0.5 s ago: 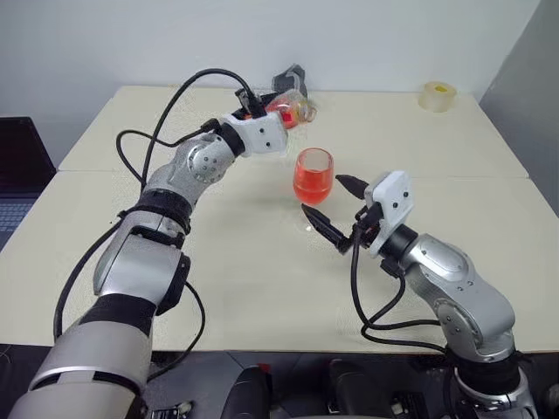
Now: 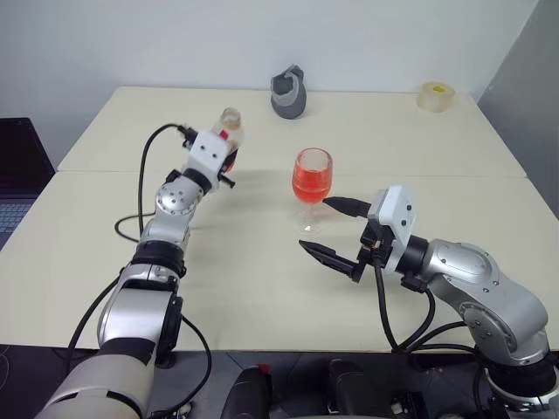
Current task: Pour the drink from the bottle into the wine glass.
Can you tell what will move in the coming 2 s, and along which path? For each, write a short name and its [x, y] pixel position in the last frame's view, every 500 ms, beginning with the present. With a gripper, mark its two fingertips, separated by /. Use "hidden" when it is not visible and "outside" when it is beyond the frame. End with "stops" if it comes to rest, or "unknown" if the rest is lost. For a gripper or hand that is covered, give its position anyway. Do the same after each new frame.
clear bottle with red drink: [226, 142] [203, 167] [190, 177] stops
left gripper: [213, 139]/[238, 149] [190, 163]/[215, 167] [179, 174]/[216, 179] [170, 190]/[209, 197] [175, 205]/[215, 211]
right gripper: [299, 241]/[322, 200] [287, 241]/[310, 201] [282, 241]/[305, 202] [296, 240]/[324, 208] [344, 231]/[377, 216]

